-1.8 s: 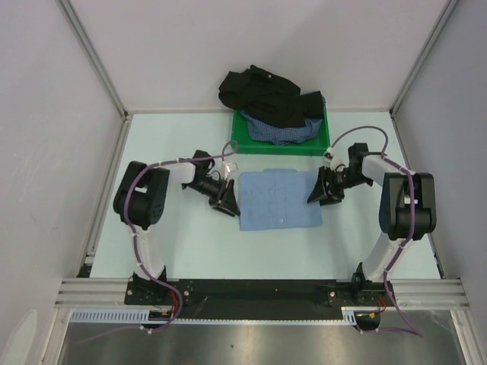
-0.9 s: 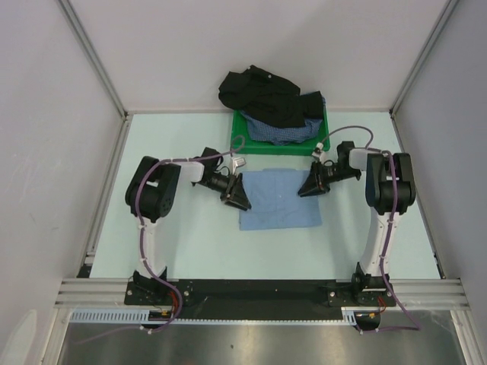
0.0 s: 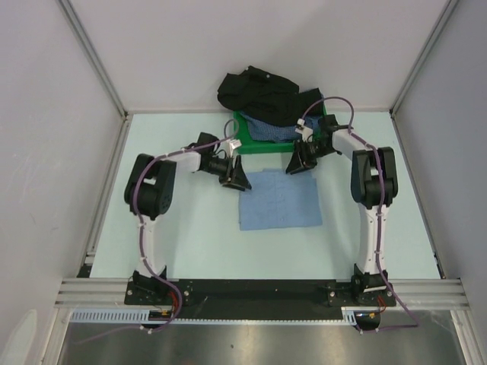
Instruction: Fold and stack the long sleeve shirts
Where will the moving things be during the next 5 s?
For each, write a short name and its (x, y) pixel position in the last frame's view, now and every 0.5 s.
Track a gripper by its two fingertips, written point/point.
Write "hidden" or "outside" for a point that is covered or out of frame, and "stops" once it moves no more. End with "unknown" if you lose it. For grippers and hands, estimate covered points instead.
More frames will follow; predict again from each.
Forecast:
light blue collared shirt: (279, 200) (279, 200) (279, 200) (279, 206) (278, 212) (278, 215) (276, 214) (261, 207) (238, 196) (254, 204) (258, 206)
robot's left gripper: (245, 189)/(251, 187) (196, 147)/(212, 149) (164, 134)/(185, 136) (174, 138)/(193, 143) (229, 181)/(239, 184) (248, 188)/(254, 188) (258, 196)/(261, 196) (244, 190)/(244, 190) (248, 182)/(248, 182) (288, 214)/(296, 227) (241, 171)/(255, 181)
robot's right gripper: (286, 172)/(290, 173) (254, 213)/(257, 206) (240, 233)/(241, 224) (256, 251)/(256, 251) (278, 239)/(275, 216) (300, 196)/(316, 185) (300, 186)/(318, 175) (309, 188)/(326, 180) (317, 192)/(330, 202) (326, 204)/(333, 223) (294, 204)/(303, 223)

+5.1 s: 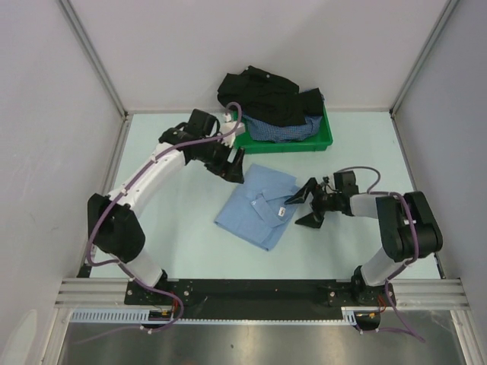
light blue collared shirt: (258, 206) (263, 204) (260, 214) (236, 231) (237, 226) (234, 218) (220, 197) (195, 163) (183, 148) stops
robot's left gripper: (229, 173)/(244, 182) (206, 186)/(222, 194) (193, 193)/(208, 194) (183, 211)/(195, 211) (195, 216)/(204, 216) (212, 215)/(212, 215) (181, 170)/(181, 170) (161, 146)/(161, 146) (156, 150)/(156, 150) (135, 156)/(155, 153) (170, 179)/(192, 181)
robot's right gripper: (286, 203)/(296, 221) (289, 200)/(289, 200) (275, 203)/(275, 203) (246, 202)/(242, 194) (256, 171)/(262, 156) (285, 164)/(297, 158) (304, 155)/(318, 151) (312, 154)/(327, 151) (310, 151)/(326, 148) (306, 153)/(322, 150) (312, 154)/(329, 149)

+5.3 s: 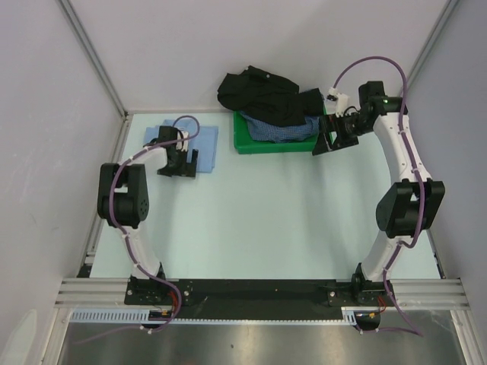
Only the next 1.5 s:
light blue collared shirt: (180, 147) (182, 134) stops
robot's left gripper: (172, 175)/(194, 177) (176, 157)/(197, 157) (179, 126)/(202, 130) (180, 151)/(203, 159)
robot's right gripper: (314, 154)/(331, 149) (319, 152)/(337, 148) (324, 137)/(344, 130) (316, 165)/(334, 154)

